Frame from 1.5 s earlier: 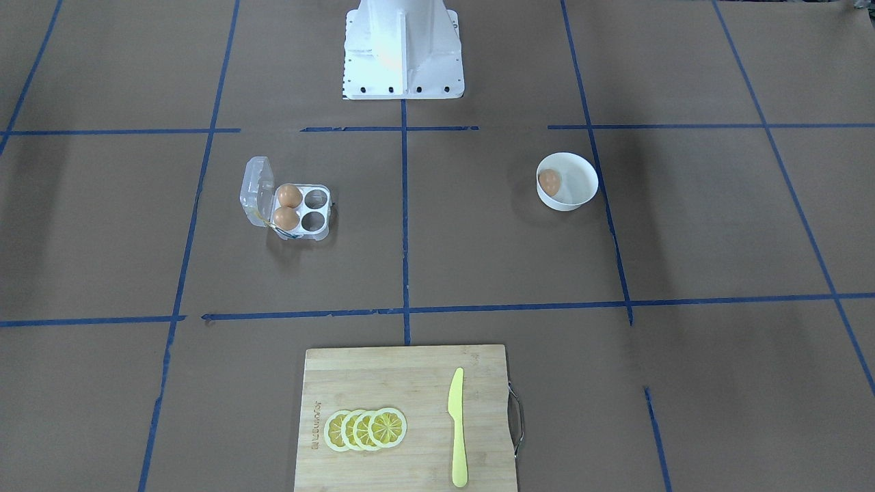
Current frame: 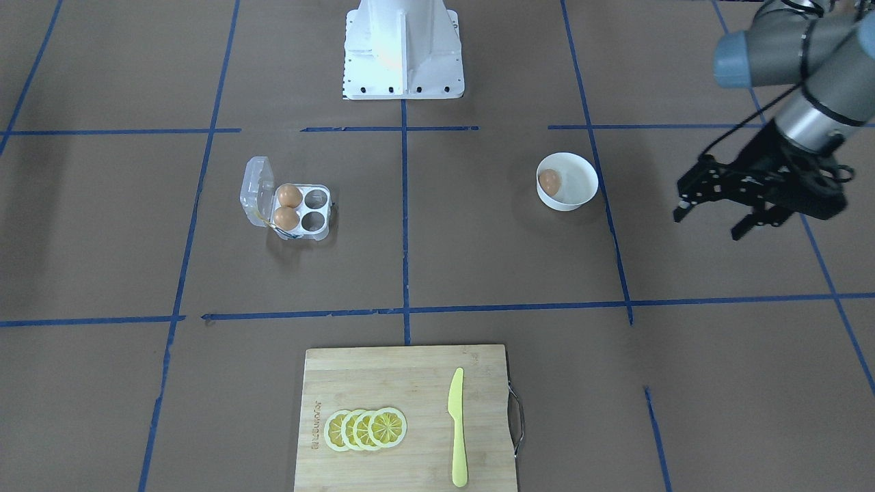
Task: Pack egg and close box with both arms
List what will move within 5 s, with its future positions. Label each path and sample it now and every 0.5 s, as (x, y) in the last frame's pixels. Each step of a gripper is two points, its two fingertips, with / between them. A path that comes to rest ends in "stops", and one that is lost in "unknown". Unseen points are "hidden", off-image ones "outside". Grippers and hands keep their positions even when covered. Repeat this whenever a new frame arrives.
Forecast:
brown egg: (550, 180) (550, 180) (550, 180) (550, 180) (551, 180) (552, 179) (553, 179) (556, 182) (544, 184) (504, 183) (464, 182)
robot's left gripper: (735, 237)/(681, 220) (622, 187)/(579, 184) (589, 178)/(550, 180) (584, 181)/(547, 184) (576, 178)/(540, 180) (574, 177)/(539, 179) (571, 179)/(539, 181) (569, 180)/(540, 182) (565, 182)/(545, 183) (580, 180)/(558, 181) (512, 173)/(489, 172)

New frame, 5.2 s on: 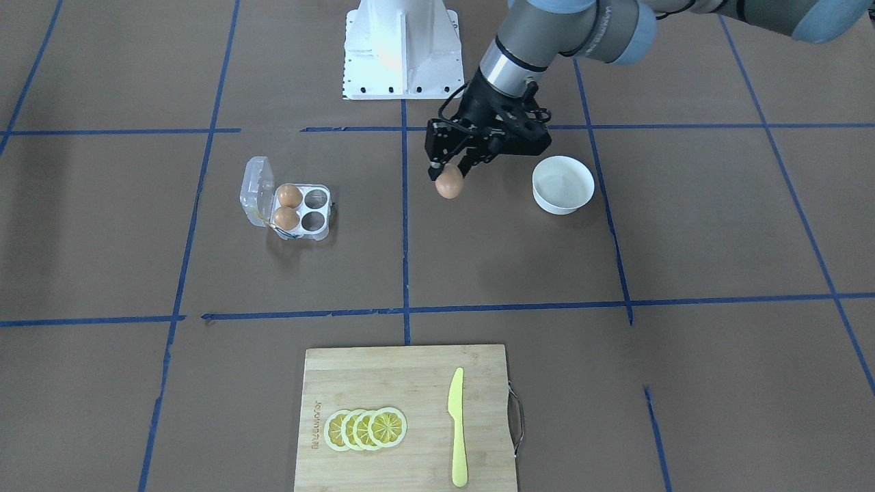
brown egg: (448, 182) (387, 190) (326, 199) (312, 215) stops
robot's left gripper: (459, 179)/(436, 178) (355, 194)/(332, 191) (324, 199)/(301, 195) (326, 198)/(288, 189) (362, 191)/(314, 179) (457, 192)/(405, 179) (549, 208)/(490, 197) (604, 220)/(541, 209) (630, 224)/(568, 213) (691, 232)/(629, 222) (801, 239)/(733, 225)
robot's right gripper: outside outside outside outside outside (54, 215)/(14, 218) (154, 192)/(154, 192) (257, 186)/(257, 186) (342, 189)/(342, 189) (376, 176)/(349, 183) (273, 208)/(215, 211)

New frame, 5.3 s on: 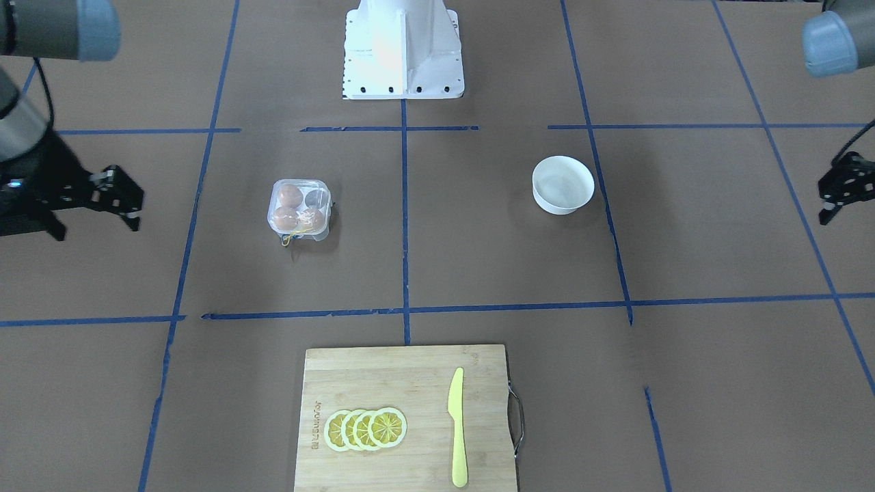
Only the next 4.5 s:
robot's left gripper: outside/(825, 222) outside outside outside outside outside outside outside stops
robot's right gripper: (136, 223)/(67, 231) outside outside outside outside outside stops

